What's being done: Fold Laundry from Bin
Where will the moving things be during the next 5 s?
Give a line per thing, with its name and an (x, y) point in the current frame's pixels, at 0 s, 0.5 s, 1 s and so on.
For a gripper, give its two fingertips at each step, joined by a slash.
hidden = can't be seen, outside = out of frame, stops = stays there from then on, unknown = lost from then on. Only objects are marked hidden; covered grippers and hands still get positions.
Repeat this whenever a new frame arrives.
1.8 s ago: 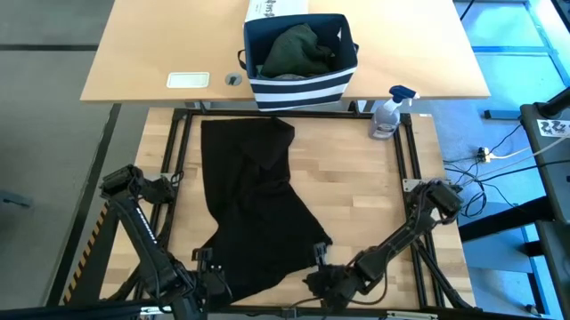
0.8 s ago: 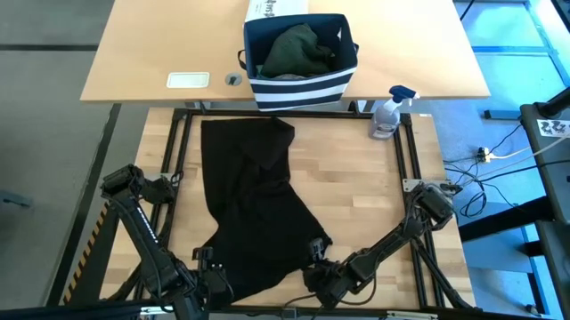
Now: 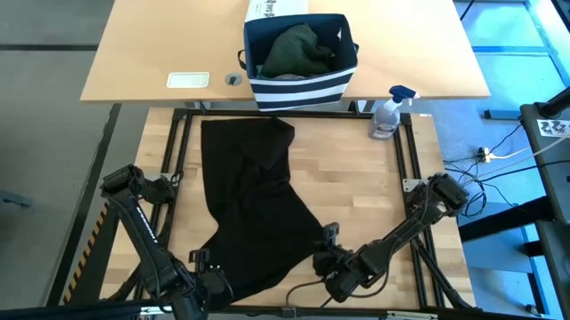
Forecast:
robot's left gripper: (209, 289)/(209, 289) (203, 310)/(203, 310) (183, 309)/(183, 309) (172, 302)/(172, 302) (193, 318)/(193, 318) (203, 312)/outside (224, 282)/(221, 293) (224, 276)/(220, 285) (228, 270)/(224, 278) (238, 267)/(235, 272) (230, 274)/(226, 279)
robot's right gripper: (310, 243)/(310, 242) (314, 242)/(314, 242) (315, 251)/(315, 251) (312, 260)/(312, 260) (319, 260)/(319, 260) (322, 261)/(322, 261) (322, 263)/(321, 261) (314, 267)/(312, 254) (317, 259)/(316, 246) (326, 243)/(328, 230) (314, 238)/(316, 226)

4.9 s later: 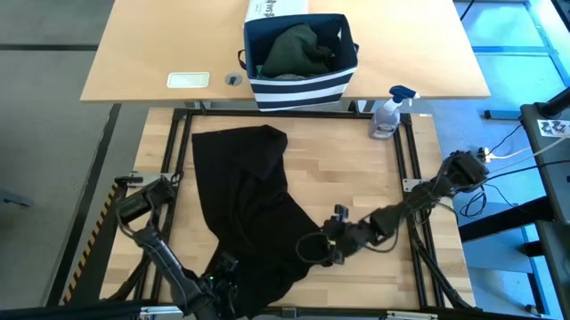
black shirt: (253, 220) (254, 220) (256, 220) (265, 215) (270, 213) stops
robot's left gripper: (230, 273)/(227, 279) (231, 273)/(227, 279) (241, 269)/(238, 274) (240, 264)/(237, 270) (242, 260)/(239, 266) (250, 259)/(247, 264) stops
robot's right gripper: (318, 241)/(320, 229) (308, 236)/(309, 228) (317, 231)/(318, 225) (332, 219)/(333, 213) (337, 213)/(339, 207) (326, 214)/(327, 208) (307, 257)/(307, 250) (297, 283)/(295, 277) (301, 287)/(295, 275) (302, 281)/(298, 271) (299, 279)/(298, 274)

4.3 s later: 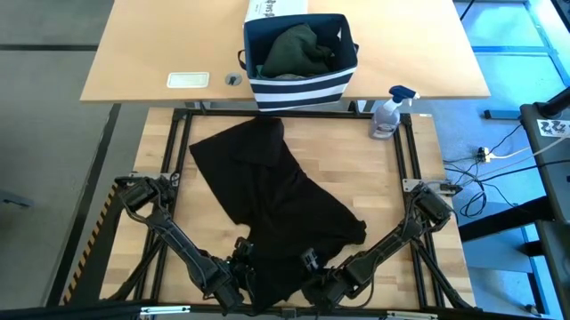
robot's right gripper: (302, 282)/(298, 271) (300, 279)/(297, 274) (296, 280)/(295, 278) (298, 275)/(297, 274) (303, 276)/(298, 266) (299, 269)/(297, 264) (297, 281)/(295, 277) (303, 281)/(301, 278) (301, 276)/(297, 269) stops

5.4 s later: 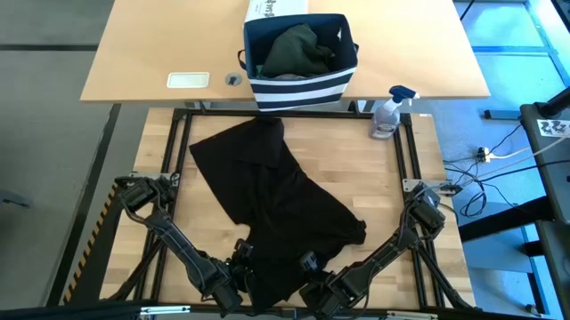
robot's left gripper: (251, 260)/(248, 266) (251, 260)/(248, 266) (254, 263)/(252, 270) (256, 272)/(254, 279) (260, 266)/(257, 277) (260, 260)/(259, 275) (259, 255)/(261, 268) (263, 245)/(265, 258) (240, 243)/(242, 253) (247, 250)/(250, 258) (256, 249)/(259, 258)
robot's right gripper: (300, 274)/(298, 269) (299, 273)/(299, 273) (295, 273)/(295, 273) (291, 266)/(291, 266) (290, 261)/(290, 261) (287, 255)/(287, 255) (282, 236)/(282, 236) (278, 227)/(278, 227) (277, 224)/(277, 224) (273, 212)/(273, 212) (273, 213)/(273, 213)

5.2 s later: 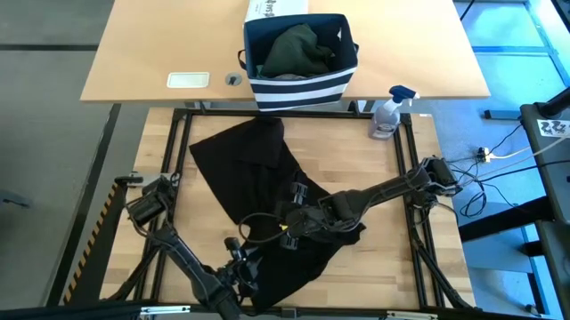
robot's left gripper: (258, 247)/(261, 256) (247, 236)/(250, 243) (239, 230)/(243, 237) (241, 231)/(245, 239) (242, 236)/(243, 237) (236, 247)/(236, 247) (229, 257)/(229, 257) (227, 267)/(227, 267) (226, 270)/(226, 270) (226, 270)/(226, 270) (231, 267)/(231, 267)
robot's right gripper: (273, 213)/(273, 213) (274, 214)/(274, 214) (274, 215)/(274, 215) (274, 216)/(274, 216) (274, 217)/(274, 217) (282, 246)/(282, 246) (288, 278)/(288, 278) (289, 289)/(289, 289) (307, 283)/(305, 274) (325, 255)/(324, 248) (333, 240)/(333, 233)

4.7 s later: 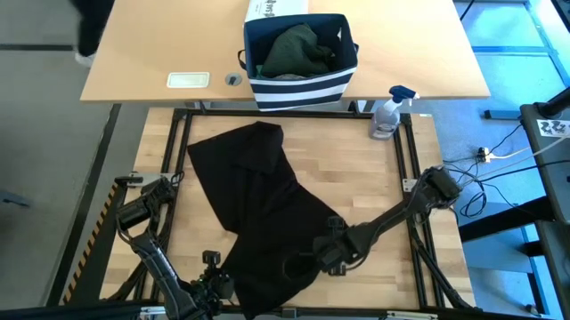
black shirt: (265, 220) (269, 216) (272, 211) (274, 207) stops
robot's left gripper: (226, 270)/(226, 270) (238, 265)/(238, 265) (250, 256)/(250, 256) (255, 257)/(255, 257) stops
robot's right gripper: (327, 249)/(327, 241) (337, 234)/(338, 227) (340, 213)/(342, 206) (342, 215)/(344, 209) (330, 240)/(330, 232) (308, 276)/(307, 267) (302, 282)/(299, 271) (299, 275)/(296, 264) (294, 276)/(292, 269) (292, 280)/(289, 273) (290, 280)/(289, 280)

